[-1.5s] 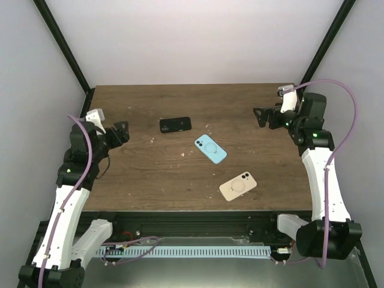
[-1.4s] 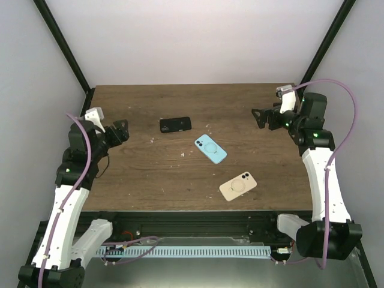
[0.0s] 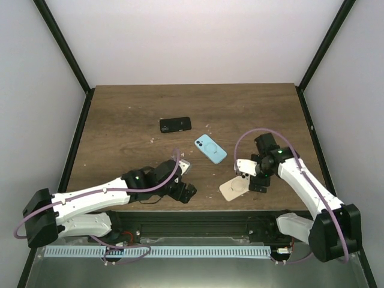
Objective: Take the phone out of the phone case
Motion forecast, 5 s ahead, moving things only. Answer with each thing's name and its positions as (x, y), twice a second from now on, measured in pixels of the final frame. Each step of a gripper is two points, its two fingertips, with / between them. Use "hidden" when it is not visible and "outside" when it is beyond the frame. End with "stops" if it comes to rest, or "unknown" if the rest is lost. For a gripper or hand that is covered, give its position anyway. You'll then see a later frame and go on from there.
light blue phone case: (211, 149) (211, 149) (211, 149) (210, 150) (208, 152) (208, 157) (211, 158) (213, 158) (196, 152) (178, 147) (174, 147)
pink phone with black screen: (211, 149) (211, 149) (211, 149) (210, 150) (208, 152) (208, 157) (211, 158) (213, 158) (196, 152) (178, 147) (174, 147)
robot's left gripper: (179, 181)/(196, 192) (167, 177)/(186, 185) (161, 179)/(181, 184) (160, 179)/(180, 184) (162, 179)/(180, 183) (179, 169)/(195, 171) (196, 162)/(207, 160) (199, 149)/(202, 148) (185, 144)/(186, 143) (163, 139)/(164, 138) (162, 144)/(163, 143)
robot's right gripper: (251, 189)/(253, 166) (220, 154)/(232, 141) (209, 159)/(223, 148) (206, 160)/(220, 147) (209, 164)/(219, 153) (212, 171)/(220, 156) (214, 171)/(222, 156) (214, 171)/(222, 156) (209, 161)/(219, 141) (195, 161)/(200, 143) (187, 158)/(189, 145)

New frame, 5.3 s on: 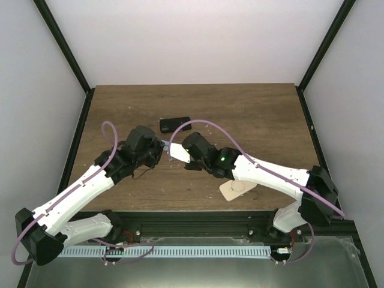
light blue phone case: (175, 148) (192, 145) (197, 151) (197, 160) (196, 161) (197, 164) (196, 172) (195, 180) (194, 178) (192, 174) (191, 171)
pink phone with black screen: (175, 148) (192, 145) (197, 151) (197, 160) (196, 161) (197, 164) (196, 172) (195, 180) (194, 178) (192, 174) (191, 171)
robot's left gripper: (163, 145)/(164, 144) (150, 145)/(159, 133) (172, 153)/(177, 160) (181, 150)/(185, 159) (187, 152)/(190, 156) (192, 157)/(193, 158) (192, 166)/(192, 168) (194, 173)/(195, 175) (194, 171)/(195, 173) (194, 169)/(194, 170) (187, 154)/(188, 154)
robot's right gripper: (184, 151)/(185, 148) (199, 152)/(200, 150) (201, 161)/(201, 159) (202, 166)/(202, 164) (201, 168)/(201, 166) (201, 171)/(200, 166) (205, 172)/(204, 158) (199, 171)/(199, 169) (198, 169)/(198, 167) (197, 170)/(196, 162) (210, 188)/(208, 176)

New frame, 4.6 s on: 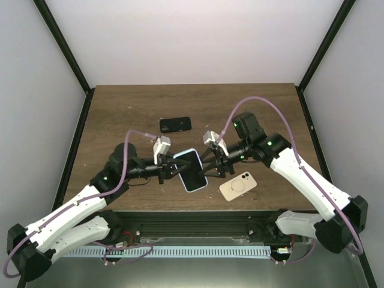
robot's right gripper: (200, 174)/(199, 162) (213, 189)/(211, 179) (212, 193)/(210, 184) (211, 194)/(208, 185) (210, 193)/(207, 183) (209, 191)/(207, 185) (210, 192)/(208, 186) (210, 192)/(208, 186) (211, 193)/(209, 187) (211, 194)/(207, 186) (209, 187)/(206, 178)

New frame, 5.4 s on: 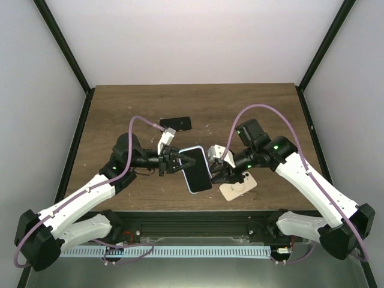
light blue phone case: (196, 170) (199, 169) (201, 161) (200, 157) (207, 152) (209, 160) (209, 166) (209, 167) (208, 165) (207, 162) (208, 158)
pink phone with black screen: (196, 170) (199, 169) (201, 161) (199, 157) (205, 152) (207, 160) (208, 166) (207, 167) (205, 165) (204, 162) (202, 158)
robot's left gripper: (196, 163)/(196, 164) (200, 162)/(200, 163) (204, 152)/(203, 153) (182, 122)/(192, 124) (196, 162)/(208, 170) (195, 172)/(207, 180) (200, 175)/(210, 184) (204, 173)/(213, 182) (204, 172)/(210, 177) (199, 168)/(206, 173) (198, 167)/(199, 168)
robot's right gripper: (210, 180)/(208, 171) (205, 180)/(204, 169) (203, 172)/(203, 171) (204, 165)/(205, 165) (211, 161)/(212, 161) (212, 171)/(212, 172) (212, 176)/(213, 176) (211, 176)/(211, 176) (209, 174)/(210, 174) (207, 171)/(208, 171) (204, 166)/(205, 166)

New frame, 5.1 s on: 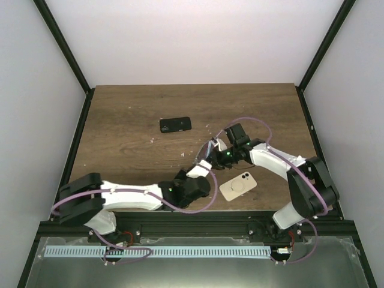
light blue phone case: (208, 157) (228, 143) (254, 127) (260, 128) stops
pink phone with black screen: (202, 157) (194, 157) (186, 158) (185, 159) (185, 157) (185, 152) (185, 137) (190, 130) (196, 123) (203, 120) (218, 129)
robot's left gripper: (196, 166)/(197, 167) (179, 166)/(180, 166) (178, 169)/(179, 169) (178, 171)/(179, 172) (178, 172)/(179, 172) (181, 165)/(182, 166) (183, 151)/(184, 151) (188, 144)/(189, 144) (192, 142)/(193, 143) (182, 141)/(197, 151) (176, 165)/(191, 177)
robot's right gripper: (204, 165)/(205, 165) (218, 156)/(219, 156) (259, 130)/(259, 130) (266, 135)/(268, 134) (274, 126)/(280, 128) (233, 127)/(239, 128) (209, 131)/(214, 131) (198, 125)/(203, 126) (196, 124)/(196, 124) (215, 110)/(216, 110) (230, 124)/(231, 124)

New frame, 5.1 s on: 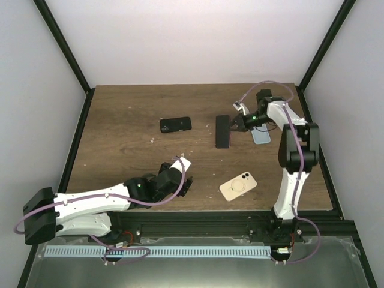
pink phone with black screen: (223, 131) (215, 135) stops
phone in beige case: (238, 186) (238, 186) (238, 186) (238, 186) (238, 186) (238, 186) (236, 187) (228, 189) (203, 195) stops
robot's left gripper: (176, 166)/(192, 178) (175, 170)/(190, 180) (176, 172)/(191, 183) (189, 171)/(205, 188) (223, 174)/(236, 192) (233, 180)/(245, 199) (225, 178)/(237, 195) (214, 184)/(225, 198) (188, 189)/(202, 206) (202, 182)/(216, 199) (199, 183)/(212, 197)
robot's right gripper: (226, 129)/(227, 129) (218, 133)/(219, 133) (217, 133)/(220, 135) (229, 127)/(234, 127) (251, 138)/(271, 135) stops

